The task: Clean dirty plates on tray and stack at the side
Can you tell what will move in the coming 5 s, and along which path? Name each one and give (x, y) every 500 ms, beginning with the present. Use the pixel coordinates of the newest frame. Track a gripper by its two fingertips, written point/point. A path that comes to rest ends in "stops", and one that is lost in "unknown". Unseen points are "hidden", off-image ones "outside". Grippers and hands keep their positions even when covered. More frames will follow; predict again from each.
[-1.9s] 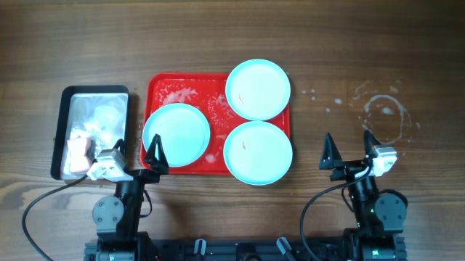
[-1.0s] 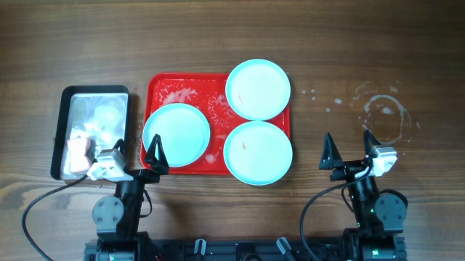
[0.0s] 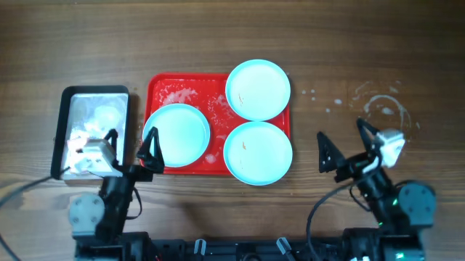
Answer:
pink sponge: (79, 154) (79, 154) (79, 154) (79, 154) (86, 140) (96, 132) (104, 133) stops
robot's left gripper: (116, 131)/(152, 130) (106, 112)/(147, 101) (79, 134)/(111, 111) (67, 160)/(96, 137) (77, 157)/(96, 144) (92, 129)/(97, 124) (100, 136)/(112, 124) (103, 137)/(116, 123) (109, 134)/(109, 134) (100, 134)/(100, 134) (104, 132)/(104, 132)
robot's right gripper: (320, 132)/(357, 119) (299, 95)/(333, 86) (262, 83)/(292, 81) (262, 89)/(292, 87) (264, 93)/(295, 92) (265, 93)/(296, 92) (265, 92)/(296, 91) (263, 91)/(294, 88) (262, 82)/(293, 79) (217, 94)/(242, 94) (200, 122)/(216, 122)

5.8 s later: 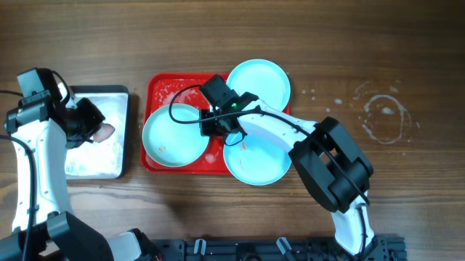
pink sponge: (100, 131) (121, 122) (143, 120) (163, 132) (160, 139) (176, 135) (159, 140) (170, 141) (167, 116) (170, 120) (166, 123)
pale green plate: (177, 135) (177, 132) (177, 130) (178, 131) (176, 131) (178, 125) (177, 136) (177, 129) (178, 119) stops
robot's left gripper: (98, 125)/(98, 124) (104, 121)/(104, 121) (153, 117)/(153, 117) (168, 129)/(168, 129) (160, 141)/(160, 141) (174, 124)/(174, 124) (159, 139)/(159, 139) (175, 144)/(175, 144) (160, 122)/(160, 122) (168, 117)/(168, 117) (183, 133)/(183, 133)

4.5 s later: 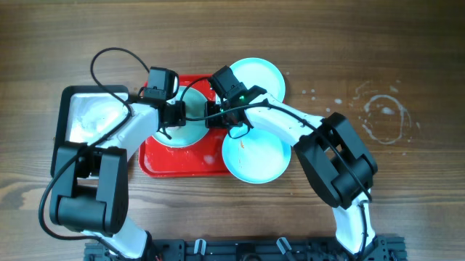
pink sponge: (170, 120) (166, 123) (162, 126) (178, 122) (170, 131) (163, 120) (169, 106) (172, 104) (175, 103) (172, 103) (170, 104)
pale green plate: (179, 117) (178, 119) (176, 122) (177, 123) (174, 131) (174, 123) (175, 115) stops
robot's left gripper: (168, 117)/(168, 117) (183, 133)/(183, 133) (154, 147)/(154, 147) (175, 108)/(175, 108) (183, 140)/(183, 140) (151, 116)/(152, 116) (198, 125)/(198, 125) (152, 143)/(152, 143) (192, 107)/(192, 107) (184, 147)/(184, 147) (146, 123)/(146, 123)
robot's right gripper: (208, 122)/(209, 122) (204, 125)/(205, 125) (204, 126)/(204, 126) (208, 122)/(208, 122) (203, 128)/(204, 128) (203, 125)/(203, 125) (206, 123)/(206, 123) (201, 129)/(201, 129) (206, 122)/(206, 122) (200, 130)/(201, 130) (202, 126)/(202, 126)

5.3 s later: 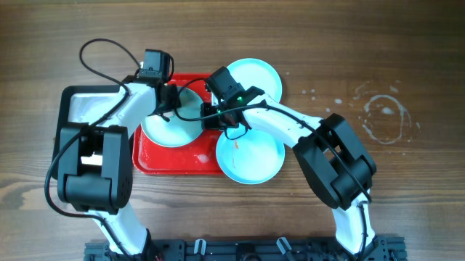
pink sponge: (169, 104) (182, 137) (134, 110) (134, 110) (134, 110) (134, 110) (128, 111) (100, 116) stops
pale green plate: (172, 117) (171, 133) (188, 125) (188, 120) (188, 120) (186, 116) (196, 92) (197, 85) (200, 87) stops
robot's left gripper: (165, 105)/(165, 105) (189, 136)/(189, 136) (136, 106)/(136, 106) (133, 106)/(133, 106) (133, 106)/(133, 106) (133, 106)/(133, 106) (135, 106)/(135, 106) (98, 111)/(98, 111) stops
robot's right gripper: (204, 124)/(204, 124) (203, 125)/(203, 125) (217, 116)/(218, 116) (210, 122)/(222, 119) (209, 121)/(227, 119) (213, 121)/(213, 121) (239, 82)/(239, 82) (221, 77)/(221, 77) (212, 82)/(212, 82) stops

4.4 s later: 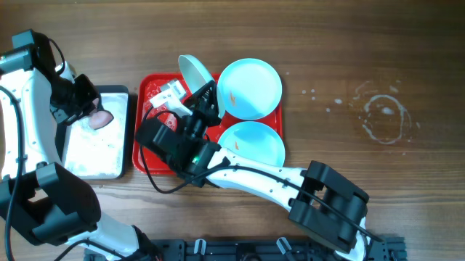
pink sponge: (100, 116) (99, 116) (99, 116) (99, 116) (99, 116) (108, 114) (136, 108) (153, 105) stops
pale green plate: (201, 87) (201, 87) (201, 87) (201, 87) (195, 90) (216, 82) (290, 71) (360, 94) (384, 114) (387, 119) (389, 120)
robot's left gripper: (98, 111)/(98, 111) (97, 112)/(97, 112) (97, 112)/(97, 112) (97, 112)/(97, 112) (97, 112)/(97, 112) (99, 111)/(99, 111) (136, 105)/(136, 104) (154, 98)/(154, 98) stops
robot's right gripper: (213, 82)/(213, 82) (212, 81)/(213, 81) (212, 81)/(213, 81) (212, 81)/(213, 81) (207, 84)/(207, 84) (236, 79)/(236, 79) (318, 69)/(318, 69) (397, 113)/(397, 113) (412, 142)/(415, 149) (383, 111)/(397, 130) (281, 109)/(300, 114)

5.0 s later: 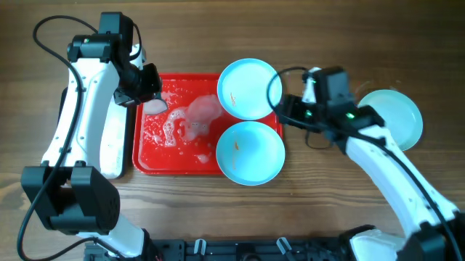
pink sponge: (154, 103) (154, 102) (154, 102) (154, 102) (154, 102) (153, 102) (153, 102) (152, 101) (158, 109) (169, 119) (175, 114)
light blue plate: (250, 88) (250, 88) (250, 88) (245, 90) (223, 99) (197, 109) (184, 114) (181, 113) stops
robot's left gripper: (154, 97)/(154, 97) (154, 95)/(154, 95) (154, 96)/(154, 96) (154, 95)/(154, 95) (154, 96)/(154, 96) (154, 97)/(154, 97) (154, 97)/(154, 97) (153, 95)/(153, 95) (157, 110)/(157, 110) (177, 120)/(177, 120) (156, 111)/(156, 111)
robot's right gripper: (281, 109)/(300, 114) (260, 84)/(274, 84) (273, 85)/(284, 85) (268, 84)/(278, 84) (250, 97)/(259, 96) (227, 114)/(234, 112) (206, 115)/(219, 112) (208, 108)/(213, 108) (210, 108)/(210, 108) stops

